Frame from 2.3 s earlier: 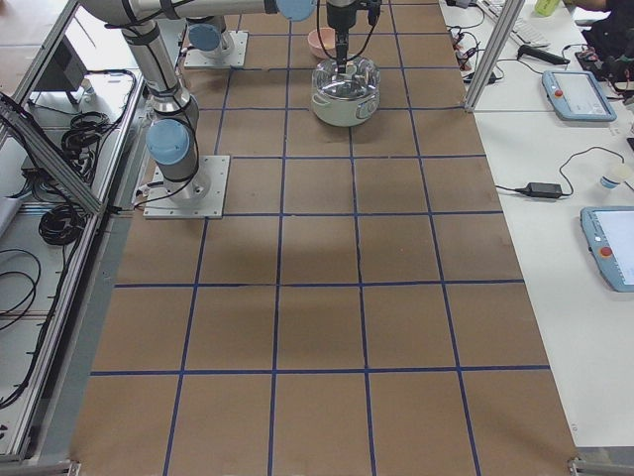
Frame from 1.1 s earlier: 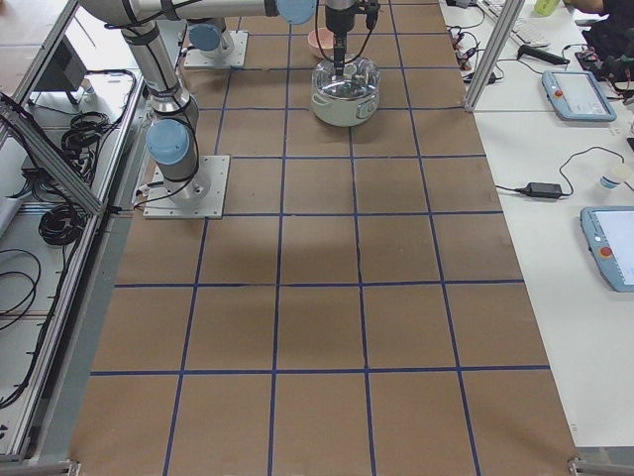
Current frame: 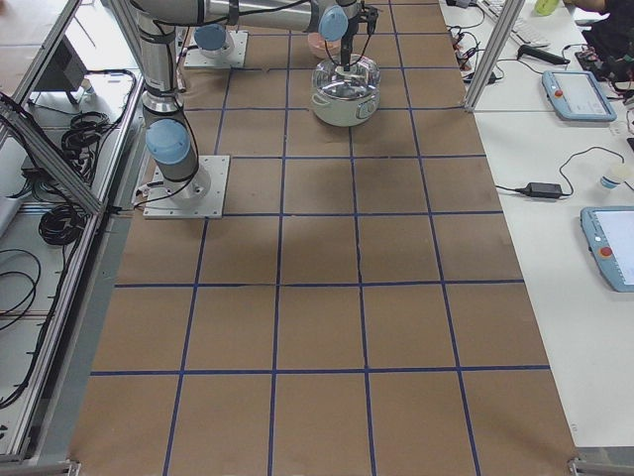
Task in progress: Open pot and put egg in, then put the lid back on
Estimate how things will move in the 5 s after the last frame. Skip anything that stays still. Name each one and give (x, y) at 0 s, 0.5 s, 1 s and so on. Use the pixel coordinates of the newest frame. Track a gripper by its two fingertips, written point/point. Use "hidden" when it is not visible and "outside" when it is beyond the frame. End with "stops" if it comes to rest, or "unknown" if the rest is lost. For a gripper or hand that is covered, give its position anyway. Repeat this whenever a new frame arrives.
glass pot lid: (346, 77) (346, 77) (346, 77) (347, 74) (347, 75) (346, 78) (341, 84) (338, 88) stops
robot's left gripper: (324, 5)/(323, 17) (325, 21)/(325, 34) (326, 28)/(326, 40) (323, 31)/(323, 44) (323, 32)/(323, 44) (323, 35)/(322, 47) (321, 37)/(321, 49) (320, 39)/(321, 51) (323, 41)/(324, 53) (324, 45)/(325, 54) (324, 47)/(325, 53)
robot's right gripper: (348, 53)/(346, 71) (354, 57)/(352, 75) (348, 58)/(345, 74) (346, 62)/(345, 71) (350, 58)/(349, 68) (345, 65)/(345, 76) (339, 70)/(339, 80) (339, 71)/(340, 82) (339, 75)/(340, 85) stops

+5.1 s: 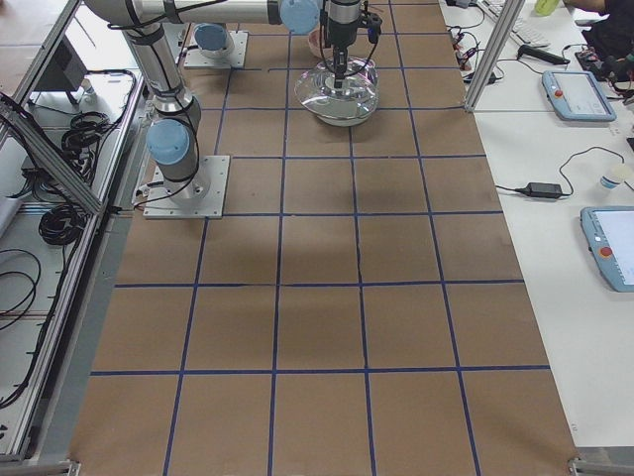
glass pot lid: (336, 92) (336, 92) (336, 92) (336, 92) (336, 93) (336, 94) (336, 93) (336, 84) (337, 75) (342, 74) (348, 73)
robot's left gripper: (325, 46)/(325, 53) (329, 37)/(330, 44) (340, 21)/(340, 27) (347, 32)/(347, 39) (348, 51)/(347, 59) (349, 60)/(348, 69) (351, 52)/(349, 64) (351, 3)/(351, 17) outside outside outside
robot's right gripper: (338, 76)/(338, 87) (338, 77)/(338, 87) (338, 77)/(338, 87) (337, 77)/(338, 87) (338, 77)/(339, 88) (338, 79)/(339, 89) (337, 80)/(338, 90) (336, 76)/(337, 86) (339, 59)/(338, 69) (346, 56)/(346, 66) (350, 59)/(350, 68)

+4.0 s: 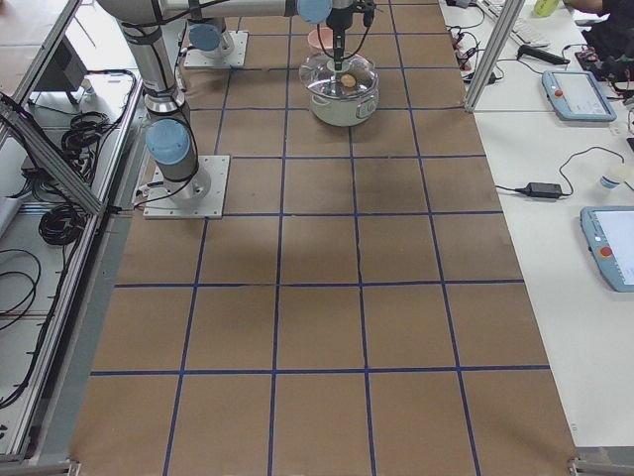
robot's right gripper: (339, 59)/(338, 69) (346, 56)/(346, 66) (350, 59)/(350, 68) (346, 58)/(346, 68) (346, 60)/(346, 70) (345, 61)/(345, 71) (346, 60)/(345, 70) (346, 60)/(345, 69) (346, 60)/(346, 70) (350, 59)/(350, 70) (366, 61)/(366, 76)

